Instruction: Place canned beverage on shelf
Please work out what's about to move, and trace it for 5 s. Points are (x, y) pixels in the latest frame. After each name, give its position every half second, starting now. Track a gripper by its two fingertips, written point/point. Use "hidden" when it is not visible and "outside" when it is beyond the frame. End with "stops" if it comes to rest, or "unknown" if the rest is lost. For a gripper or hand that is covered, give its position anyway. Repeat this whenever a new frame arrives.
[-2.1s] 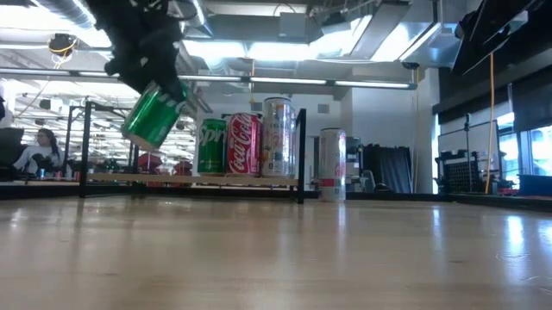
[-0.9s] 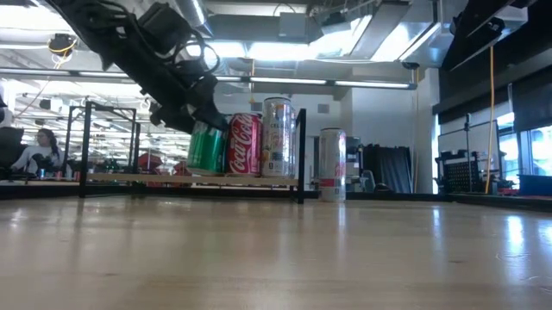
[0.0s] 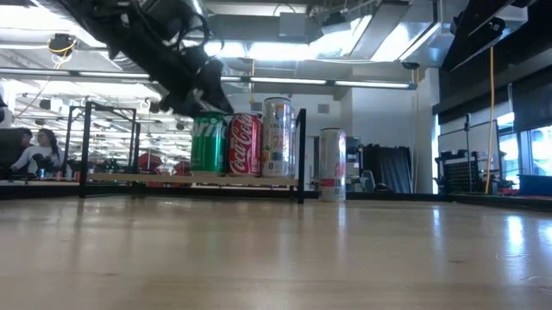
robot's left gripper: (213, 122)/(232, 114) (236, 70)/(251, 54) (257, 6)/outside outside outside outside outside outside outside outside outside
robot's right gripper: (460, 33)/(449, 65) (456, 33)/(446, 64) (450, 33)/(440, 62) (450, 32)/(439, 61) (446, 33)/(436, 61) (444, 35)/(433, 60) (444, 35)/(432, 60) (447, 34)/(434, 60) (446, 34)/(434, 60) (446, 35)/(433, 60) (428, 6)/(418, 43)

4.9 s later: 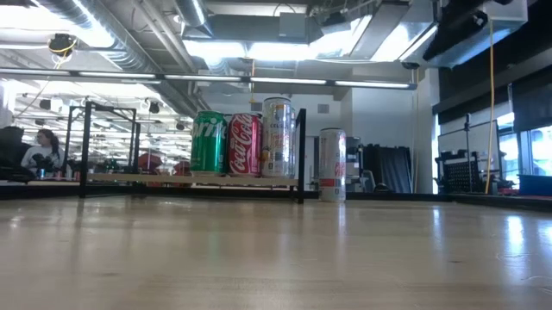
white and red Celsius can: hidden hidden (177, 46) (170, 84) (173, 120) (181, 133) (187, 136) stops
robot's left gripper: outside outside (180, 17)/(179, 6) (165, 73)/(164, 69) (181, 108)/(180, 104) (191, 120)/(191, 115) (197, 122)/(197, 116) (195, 120)/(195, 115) (203, 75)/(206, 70) (219, 42)/(222, 24) (218, 43)/(225, 24)
robot's right gripper: (441, 25)/(429, 55) outside (360, 21)/(360, 29) (372, 53)/(373, 59) (367, 66)/(370, 80) (365, 73)/(367, 87) (362, 75)/(365, 88) (360, 77)/(364, 88) (344, 79)/(358, 94) (337, 98)/(350, 104) (326, 120)/(337, 125)

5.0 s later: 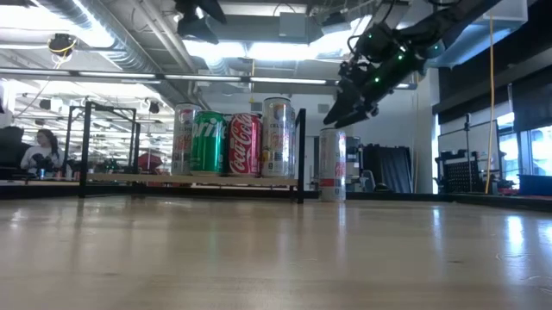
white and red Celsius can: (332, 164) (333, 164) (348, 159) (333, 127) (303, 134) (296, 142) (295, 146) stops
robot's left gripper: (218, 43)/(225, 24) (217, 44)/(226, 27) (214, 41)/(220, 22) (213, 23)/(217, 2) outside outside outside (253, 34)/(283, 7) (273, 81)/(305, 64) (282, 93)/(314, 75) (285, 108)/(316, 94)
robot's right gripper: (326, 120)/(337, 125) (325, 141)/(336, 144) (336, 133)/(342, 135) (321, 91)/(328, 100) (288, 80)/(295, 92) (283, 100)/(289, 109) (281, 78)/(291, 98) outside/(371, 36) (399, 25)/(392, 63) (397, 27)/(391, 63) (398, 31)/(392, 66)

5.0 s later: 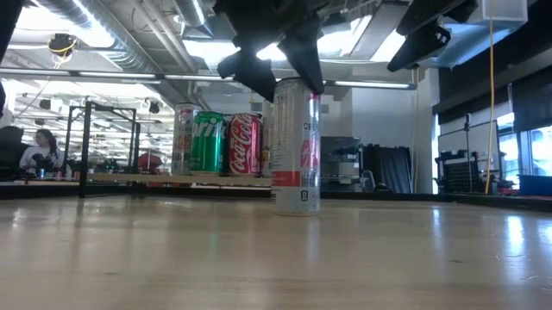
white and red Celsius can: (297, 146) (283, 145) (183, 47) (153, 85) (162, 104) (171, 124) (177, 135) stops
robot's left gripper: (285, 108)/(316, 94) (287, 104)/(303, 96) (201, 22)/(198, 8) (161, 58)/(158, 52) (172, 93)/(167, 88) (184, 109)/(180, 102) (185, 113)/(183, 107) (196, 80)/(195, 72) (208, 51)/(208, 33) outside (225, 3)/(225, 3)
robot's right gripper: (398, 31)/(392, 66) (398, 33)/(392, 66) (386, 35)/(386, 67) (343, 24)/(351, 61) (338, 31)/(350, 68) (337, 54)/(351, 84) (336, 64)/(351, 90) (333, 60)/(349, 88) (310, 21)/(326, 58) outside outside/(403, 6)

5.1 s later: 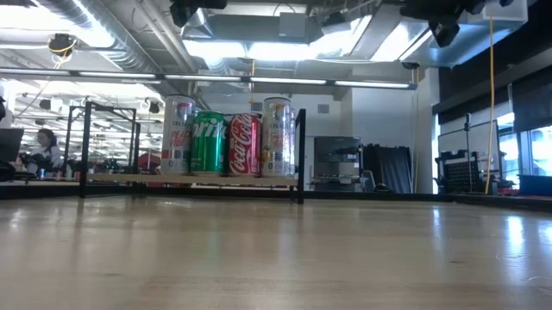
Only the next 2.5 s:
robot's left gripper: (226, 5)/(226, 5) (210, 18)/(210, 17) (166, 57)/(166, 57) (144, 65)/(143, 64) (136, 70)/(135, 70) (136, 72)/(135, 71)
robot's right gripper: outside/(404, 5) outside (434, 18)/(429, 26) (450, 51)/(444, 59) (456, 66)/(450, 74) (456, 66)/(450, 74)

